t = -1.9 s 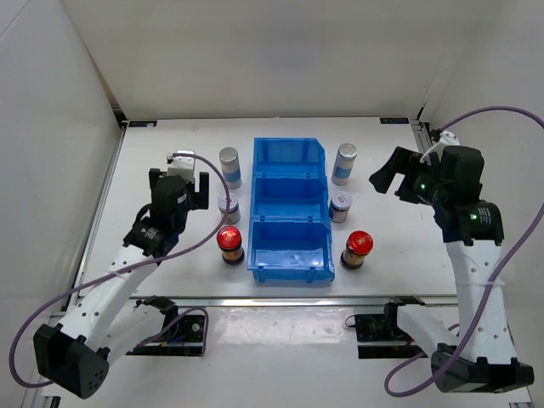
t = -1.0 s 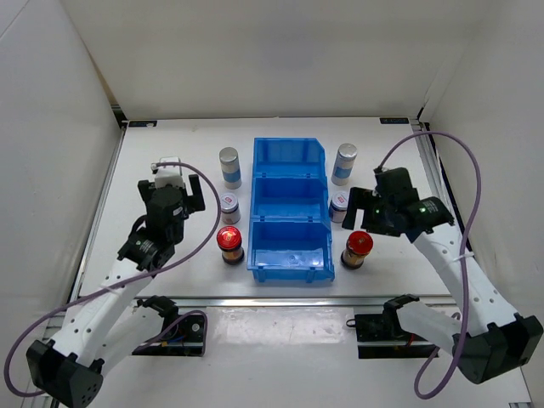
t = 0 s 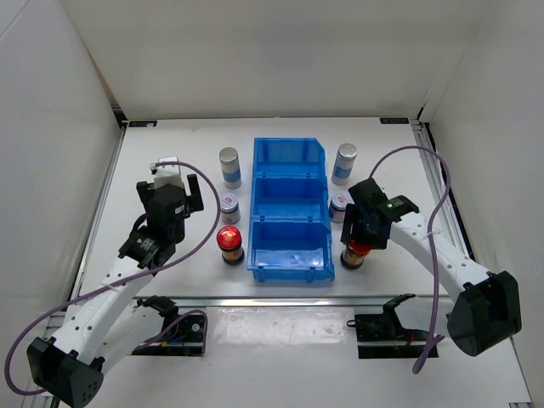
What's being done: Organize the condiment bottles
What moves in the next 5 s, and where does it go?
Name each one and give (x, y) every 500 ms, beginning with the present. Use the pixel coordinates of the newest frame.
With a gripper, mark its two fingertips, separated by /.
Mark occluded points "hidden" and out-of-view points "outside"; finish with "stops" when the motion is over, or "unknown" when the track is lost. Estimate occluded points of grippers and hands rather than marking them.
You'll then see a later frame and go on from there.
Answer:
red-lidded sauce jar: (356, 250) (347, 247) (321, 248) (306, 248) stops
red-lidded sauce jar: (230, 245) (230, 245) (230, 245) (230, 245) (230, 245) (230, 245) (225, 243) (250, 215) (266, 239) (270, 243) (270, 242)
robot's left gripper: (159, 193)/(191, 188) (159, 193)/(191, 188) (156, 192)/(188, 187) (159, 197)/(191, 192) (197, 208)/(226, 206) (218, 234)/(246, 236) (216, 239)/(240, 239) (231, 202)/(257, 205) (258, 232)/(282, 238) (260, 236)/(288, 242) (239, 188)/(271, 193)
robot's right gripper: (346, 242)/(369, 246) (332, 216)/(357, 216) (298, 241)/(321, 236) (292, 244)/(317, 241) (305, 216)/(338, 215) (317, 226)/(351, 224) (320, 227)/(354, 225) (328, 228)/(363, 227) (333, 230)/(368, 229) (343, 228)/(377, 228) (336, 199)/(367, 200)

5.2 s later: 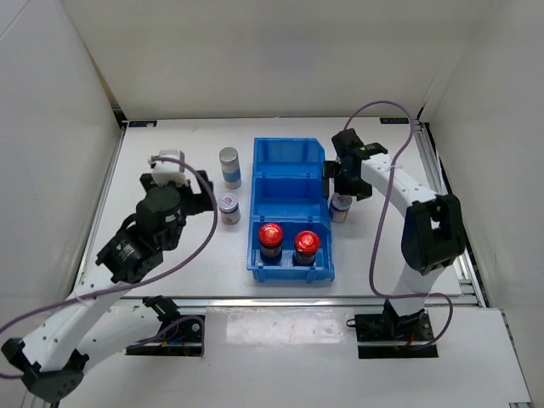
small white-lidded jar: (340, 207) (338, 201) (320, 188) (312, 199) stops
small white-lidded jar: (229, 208) (229, 208) (229, 208) (229, 208) (229, 208) (229, 208) (228, 208) (231, 197) (250, 176) (269, 186) (273, 196)
robot's left gripper: (178, 184)/(212, 183) (166, 209)/(198, 208) (168, 208)/(200, 208) (169, 207)/(201, 206) (176, 206)/(207, 207) (208, 197)/(237, 198) (211, 197)/(238, 195) (216, 202)/(236, 201) (241, 145)/(264, 144) (260, 183)/(280, 185) (265, 191)/(285, 194)
robot's right gripper: (328, 198)/(357, 199) (335, 199)/(354, 199) (308, 175)/(329, 173) (301, 197)/(319, 194) (296, 192)/(323, 189) (317, 176)/(349, 175) (334, 195)/(367, 192) (346, 206)/(380, 203) (355, 212)/(390, 208) (362, 221)/(398, 218) (362, 228)/(397, 225)

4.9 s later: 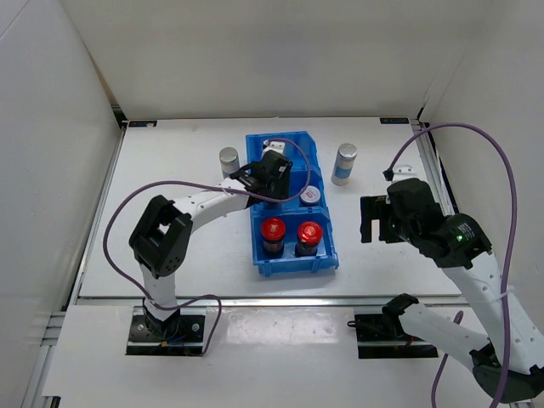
robot's left gripper: (264, 189)/(284, 192) (264, 186)/(290, 188) (229, 151)/(260, 152) (165, 175)/(198, 171) (158, 192)/(190, 186) (159, 196)/(190, 191) stops
robot's right gripper: (362, 228)/(398, 225) (343, 238)/(375, 239) (328, 252)/(353, 256) (322, 258)/(340, 262) (325, 262)/(352, 268) (330, 178)/(362, 182) (335, 148)/(362, 152) (341, 164)/(352, 165) (327, 138)/(354, 139) (339, 149)/(366, 153) (340, 154)/(358, 157)

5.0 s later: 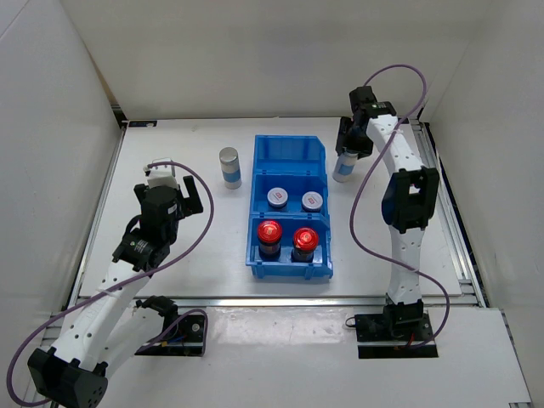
silver-capped shaker with blue label: (346, 161) (325, 136) (309, 153) stops
robot's left gripper: (163, 196)/(194, 191) (163, 196)/(194, 191) (164, 196)/(195, 192) (165, 196)/(196, 191) (168, 195)/(199, 192) (170, 196)/(200, 193) (172, 196)/(202, 194) (177, 194)/(207, 194) (206, 170)/(234, 171) (220, 149)/(246, 150) (217, 160)/(242, 160)
robot's right gripper: (341, 154)/(358, 157) (313, 128)/(333, 128) (300, 154)/(319, 153) (298, 150)/(325, 148) (332, 140)/(366, 140) (352, 181)/(386, 182) (359, 188)/(393, 191) (366, 185)/(400, 192) (363, 191)/(396, 197) (357, 201)/(389, 205) (360, 208)/(392, 209)

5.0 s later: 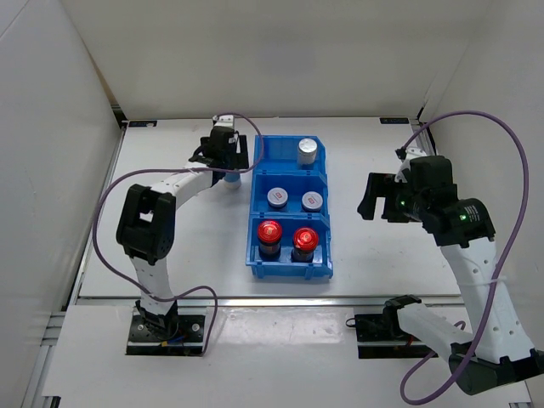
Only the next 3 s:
silver-capped shaker with blue label: (230, 167) (230, 167) hidden hidden (275, 151) stops
robot's left gripper: (217, 160)/(242, 160) (221, 160)/(239, 160) (260, 120)/(281, 122) (269, 148)/(286, 152) (259, 140)/(285, 143) (162, 165)/(198, 165) (154, 199)/(187, 199)
robot's right gripper: (360, 208)/(392, 209) (362, 208)/(396, 210) (363, 211)/(397, 212) (366, 214)/(400, 216) (368, 215)/(402, 217) (375, 209)/(410, 215) (376, 203)/(410, 211)

